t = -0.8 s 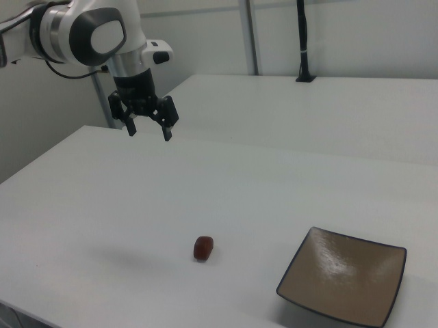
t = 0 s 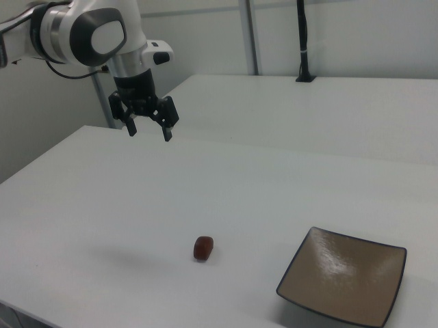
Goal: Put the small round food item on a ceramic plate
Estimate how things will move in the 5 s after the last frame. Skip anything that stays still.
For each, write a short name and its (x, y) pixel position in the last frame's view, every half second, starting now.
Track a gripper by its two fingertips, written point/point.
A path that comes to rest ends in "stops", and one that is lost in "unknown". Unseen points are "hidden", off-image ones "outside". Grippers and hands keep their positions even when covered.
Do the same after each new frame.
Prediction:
small reddish-brown food item: (203, 248) (203, 248) (203, 248) (203, 248) (203, 248) (203, 248) (202, 237) (202, 226) (217, 213) (243, 199) (269, 186)
gripper: (168, 139)/(136, 135) (178, 151)/(146, 146) (190, 179)/(159, 177) (207, 210)/(176, 209) (218, 231)/(187, 230) (220, 246)/(189, 244) (216, 253)/(195, 252) (211, 244)/(203, 244) (203, 192)/(194, 191) (217, 161)/(207, 161) (272, 187)/(260, 186)

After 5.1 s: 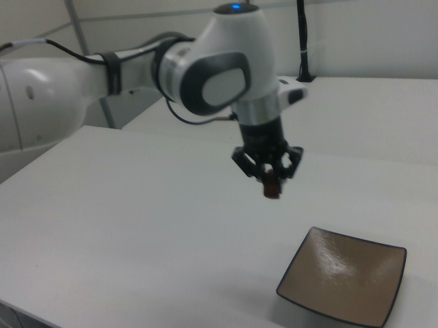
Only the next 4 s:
small reddish-brown food item: (272, 184) (313, 222) (329, 246) (337, 265) (342, 277) stops
gripper: (282, 191)/(271, 191) (327, 226)/(315, 226) (344, 264)/(332, 263) (353, 281)/(333, 280) (362, 262)/(319, 262) (305, 183)/(261, 180) (227, 138)/(190, 128) (170, 129)/(140, 122) (169, 137)/(140, 133)

